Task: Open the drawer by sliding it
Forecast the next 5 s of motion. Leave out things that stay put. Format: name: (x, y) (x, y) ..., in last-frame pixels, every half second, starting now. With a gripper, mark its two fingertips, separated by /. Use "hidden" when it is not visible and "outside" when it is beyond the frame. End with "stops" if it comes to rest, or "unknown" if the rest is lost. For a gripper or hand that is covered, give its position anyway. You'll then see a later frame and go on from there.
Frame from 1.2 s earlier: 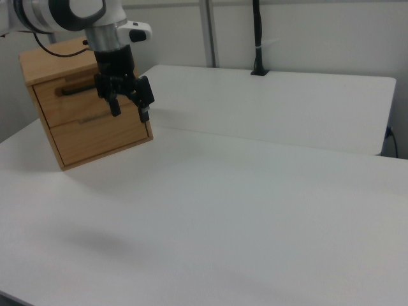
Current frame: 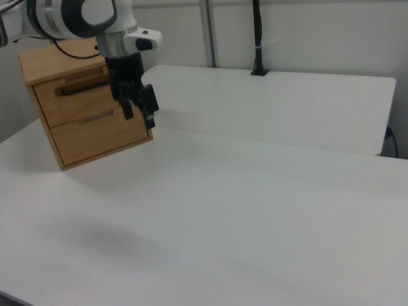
gripper: (155, 139)/(136, 128) (131, 128)/(120, 113) (116, 117)/(110, 97) (114, 106)/(108, 82) (104, 109)/(95, 87) (106, 101)/(99, 85) (102, 98)/(96, 85) (98, 104)/(93, 92) (101, 102)/(97, 91) (97, 96)/(96, 92) (98, 97)/(97, 93)

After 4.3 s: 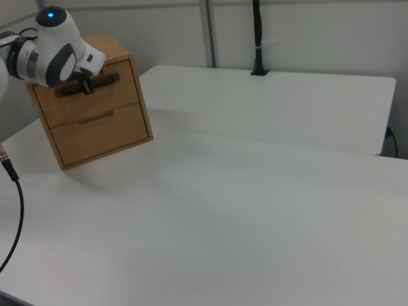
wooden drawer with black handle: (87, 93) (89, 96) (90, 98) (95, 104) (97, 107) stops
gripper: (99, 98)/(96, 92) (97, 96)/(96, 92) (102, 103)/(100, 99) (109, 114)/(108, 110) (116, 120)/(115, 116) (132, 121)/(127, 101) (139, 117)/(128, 99) (130, 139)/(105, 135) (130, 132)/(104, 129) (129, 123)/(103, 118) (131, 120)/(104, 115)

